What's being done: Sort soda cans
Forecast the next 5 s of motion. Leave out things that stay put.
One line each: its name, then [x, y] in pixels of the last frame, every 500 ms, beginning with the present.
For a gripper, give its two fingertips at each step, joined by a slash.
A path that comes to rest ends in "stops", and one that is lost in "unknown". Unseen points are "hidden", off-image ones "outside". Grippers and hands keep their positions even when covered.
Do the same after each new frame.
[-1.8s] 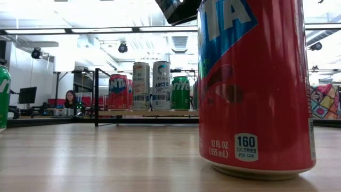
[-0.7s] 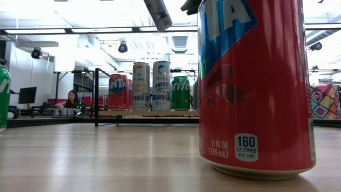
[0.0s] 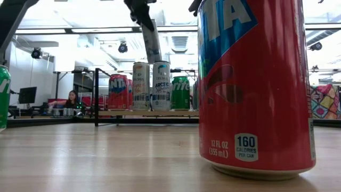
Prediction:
slim white Celsius can: [151, 43] [153, 58] [155, 64] [156, 71] [157, 77] [158, 77] [158, 76] [159, 76] [159, 78] [159, 79] hidden
robot's left gripper: [152, 33]/[152, 31] [154, 48]/[154, 47] [157, 58]/[158, 56] [158, 66]/[161, 63] [157, 69]/[164, 65] [155, 70]/[163, 67] [154, 69]/[163, 67] [157, 68]/[166, 65] [156, 68]/[166, 66] [156, 71]/[166, 69] [156, 76]/[166, 74]
robot's right gripper: [189, 13]/[194, 17] [189, 14]/[193, 18] [190, 16]/[194, 20] [190, 16]/[194, 20] [193, 20]/[196, 23] [196, 24]/[198, 27] [201, 20]/[202, 24] [208, 12]/[207, 19] outside/[211, 8] stops

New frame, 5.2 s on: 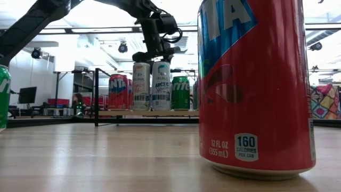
robot's left gripper: [156, 78]/[166, 76] [157, 78]/[167, 76] [157, 78]/[167, 76] [158, 78]/[168, 76] [157, 78]/[168, 76] [157, 80]/[168, 78] [159, 82]/[170, 80] [159, 82]/[170, 80] [158, 80]/[170, 77] [153, 69]/[164, 66] [152, 36]/[159, 31]
robot's right gripper: [217, 0]/[212, 10] [217, 0]/[213, 10] [219, 2]/[214, 12] [219, 2]/[214, 12] [219, 2]/[214, 12] [221, 4]/[216, 14] [221, 4]/[216, 14] [221, 4]/[216, 14] [221, 5]/[216, 14] [221, 4]/[216, 14] outside/[208, 7]

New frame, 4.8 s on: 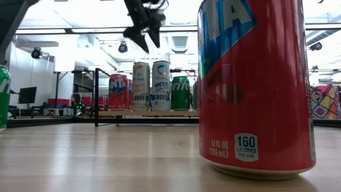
robot's left gripper: [149, 53]/[158, 49] outside outside outside [114, 19]/[114, 19] [109, 18]/[109, 18] [110, 4]/[108, 4] outside outside outside outside
robot's right gripper: [217, 1]/[214, 12] outside/[198, 7] outside/[190, 12] [163, 18]/[166, 21] [159, 53]/[159, 53] [157, 63]/[157, 63] [160, 23]/[160, 24] outside outside outside outside

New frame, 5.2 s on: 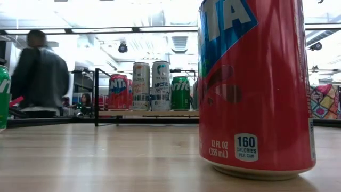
red Fanta can: [255, 83] [255, 83] [255, 83] [255, 83] [254, 83] [251, 83] [222, 71] [193, 60] [165, 49] [157, 31] [153, 30]
robot's left gripper: outside outside outside outside outside outside outside outside outside outside [142, 8]/outside
robot's right gripper: outside outside/[248, 16] outside/[286, 52] [330, 39]/[271, 80] [326, 44]/[263, 76] [301, 29]/[248, 67] [222, 63]/[206, 78] [186, 45]/[184, 59] [160, 23]/[153, 40] [156, 18]/[148, 30] [148, 14]/[142, 24]

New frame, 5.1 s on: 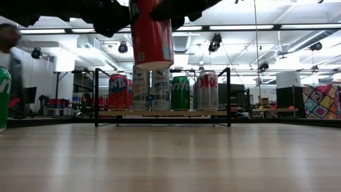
red Fanta can: [152, 30] [153, 34] [151, 39] [130, 52] [115, 65] [112, 79] [110, 86] stops
robot's left gripper: [147, 11]/outside [158, 12]/outside [156, 18]/[156, 3] [134, 47]/[141, 40] [112, 44]/[124, 39] [110, 64]/[124, 61] [108, 70]/[122, 69] [107, 72]/[122, 70] stops
robot's right gripper: [150, 17]/[143, 27] [150, 23]/[144, 31] [149, 22]/[143, 32] [164, 56]/[167, 61] [171, 66]/[174, 70] [170, 65]/[173, 69] [165, 62]/[169, 65] stops

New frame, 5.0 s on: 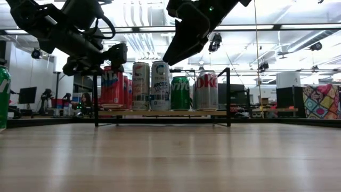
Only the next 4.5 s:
robot's left gripper: [107, 73]/[122, 70] [108, 76]/[124, 74] [108, 77]/[124, 75] [108, 77]/[125, 75] [109, 75]/[128, 73] [113, 63]/[131, 61] [112, 29]/[125, 28] [101, 70]/[103, 71] [118, 86]/[118, 87] [119, 87]/[119, 87]
robot's right gripper: [165, 63]/[169, 66] [165, 63]/[169, 66] [165, 63]/[169, 66] [165, 63]/[169, 66] [165, 63]/[169, 66] [165, 63]/[169, 66] [163, 59]/[168, 64] [187, 63]/[187, 72] [183, 40]/[183, 41] [194, 41]/[194, 41]

